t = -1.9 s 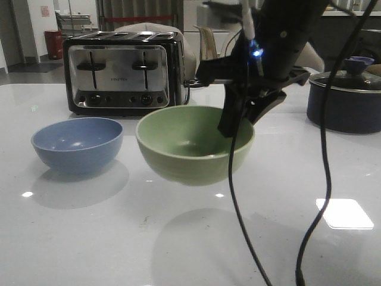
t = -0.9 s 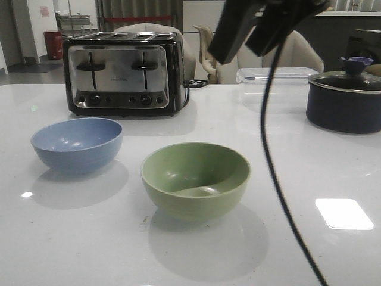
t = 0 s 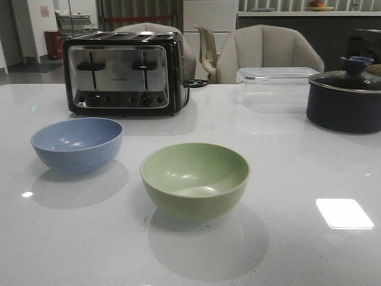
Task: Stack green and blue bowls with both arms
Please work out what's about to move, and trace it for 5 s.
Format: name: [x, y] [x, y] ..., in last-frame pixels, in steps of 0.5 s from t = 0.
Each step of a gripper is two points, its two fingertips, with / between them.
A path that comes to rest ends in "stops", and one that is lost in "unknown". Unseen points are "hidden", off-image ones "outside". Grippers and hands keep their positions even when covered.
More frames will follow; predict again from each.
blue bowl: [77, 145] [77, 145] [77, 145] [75, 84] [137, 46] [197, 116] [195, 163] stops
robot's left gripper: outside [7, 122]/[44, 128] [43, 149]/[57, 153] [43, 93]/[51, 94] [97, 14]/[104, 14] [162, 105]/[169, 106] [164, 149]/[174, 150] [154, 86]/[180, 87] [78, 20]/[103, 19] outside outside

